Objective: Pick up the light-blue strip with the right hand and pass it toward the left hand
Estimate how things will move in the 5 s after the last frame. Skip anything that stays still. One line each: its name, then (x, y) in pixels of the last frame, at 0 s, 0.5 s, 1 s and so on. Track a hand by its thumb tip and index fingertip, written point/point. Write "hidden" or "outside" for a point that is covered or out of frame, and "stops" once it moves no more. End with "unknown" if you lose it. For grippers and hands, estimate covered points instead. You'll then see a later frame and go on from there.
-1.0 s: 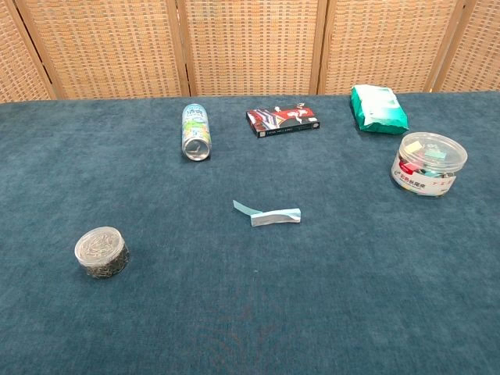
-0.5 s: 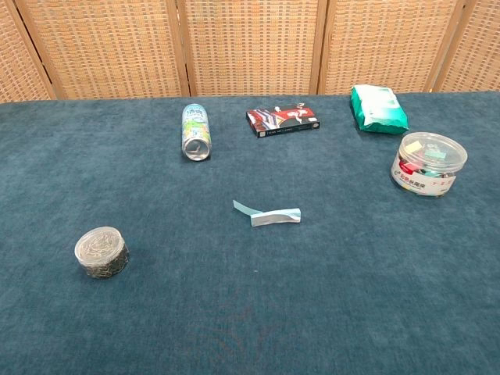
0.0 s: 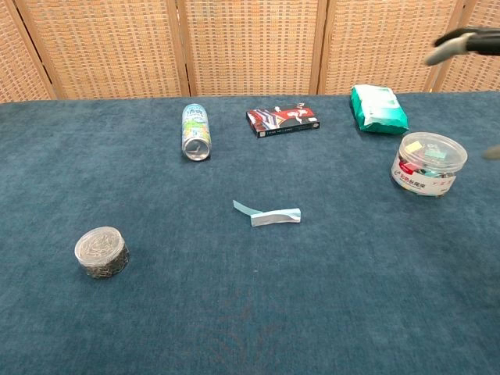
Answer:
light-blue paper strip: (247, 209) (247, 209) (247, 209) (247, 209) (247, 210) (247, 214) (239, 195) (229, 155) (229, 131) (230, 125) (234, 121)
blue and white sticky-note pad: (276, 217) (276, 217) (276, 217) (276, 217) (276, 218) (276, 219) (272, 199) (265, 161) (266, 135) (268, 130) (269, 128)
left robot hand: outside outside outside outside outside outside outside (68, 121)/(98, 55) (141, 138)/(164, 88) (210, 135)/(220, 108) (229, 126)/(233, 110)
right robot hand: (483, 155)/(427, 63) (333, 162)/(315, 131) (307, 198)/(297, 178) (302, 221)/(293, 202) (295, 222)/(287, 206) (294, 218)/(291, 210) (290, 197)/(287, 190) (284, 159)/(281, 151) (285, 133)/(282, 125) (286, 128)/(283, 120) (287, 125)/(284, 117)

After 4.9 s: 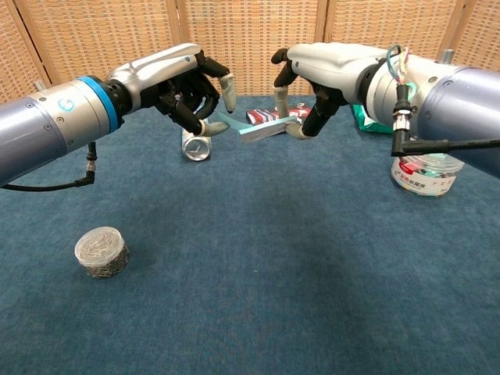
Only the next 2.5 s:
light-blue paper strip: (233, 123) (239, 114) (237, 113) (227, 115) (129, 116) (145, 160)
blue and white sticky-note pad: (268, 130) (271, 123) (279, 123) (292, 125) (330, 143) (323, 186)
left robot hand: (227, 126)/(231, 110) (236, 125)/(238, 109) (234, 116)/(233, 111) (221, 116)/(220, 112) (125, 116)/(124, 112) (86, 141)/(105, 59)
right robot hand: (287, 127)/(284, 118) (291, 121)/(287, 113) (298, 121)/(295, 113) (311, 122)/(309, 115) (348, 140)/(345, 133) (366, 151)/(340, 77)

